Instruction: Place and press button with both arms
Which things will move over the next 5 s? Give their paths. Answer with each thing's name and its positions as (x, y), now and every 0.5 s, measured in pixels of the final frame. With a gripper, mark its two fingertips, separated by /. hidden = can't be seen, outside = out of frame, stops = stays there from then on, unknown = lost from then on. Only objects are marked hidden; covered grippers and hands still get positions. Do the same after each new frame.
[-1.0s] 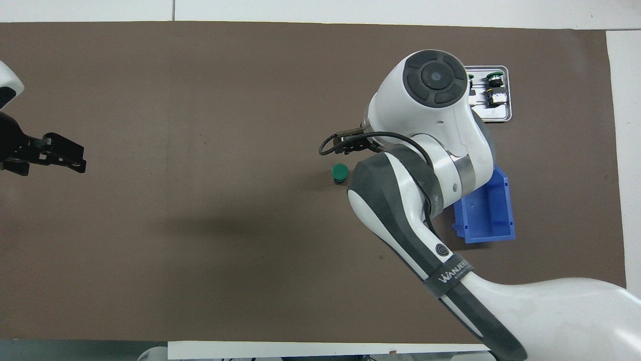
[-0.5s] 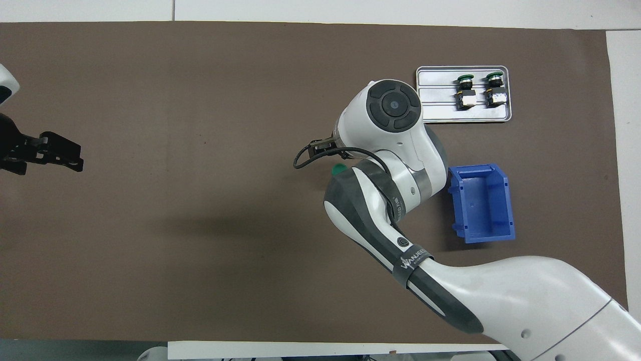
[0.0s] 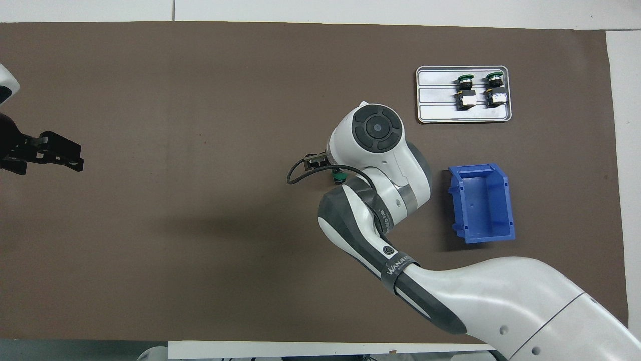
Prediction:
green push button: (340, 174) hidden hidden hidden hidden (352, 170) hidden hidden hidden (497, 175) (484, 179)
robot's right gripper: (349, 160)/(317, 166) (352, 172)/(321, 177) (354, 174)/(328, 179) (356, 172)/(332, 175) (353, 170)/(334, 173) (350, 169)/(336, 172) (399, 155)/(382, 155) (468, 160)/(450, 157) (507, 175)/(491, 166) (510, 183)/(498, 171) (476, 185)/(467, 172)

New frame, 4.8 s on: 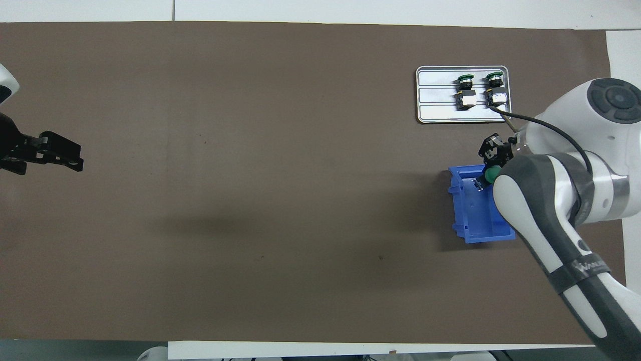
green push button: (490, 176) (476, 182) (482, 189) (480, 200) (479, 200) (477, 199) stops
robot's right gripper: (493, 184)/(483, 171) (480, 190)/(471, 176) (488, 198)/(478, 185) (486, 207)/(476, 194) (486, 208)/(476, 195) (491, 210)/(477, 192) (494, 211)/(476, 188) (518, 198)/(490, 174) (550, 176)/(503, 160) (585, 163)/(530, 153) (639, 153)/(582, 146)

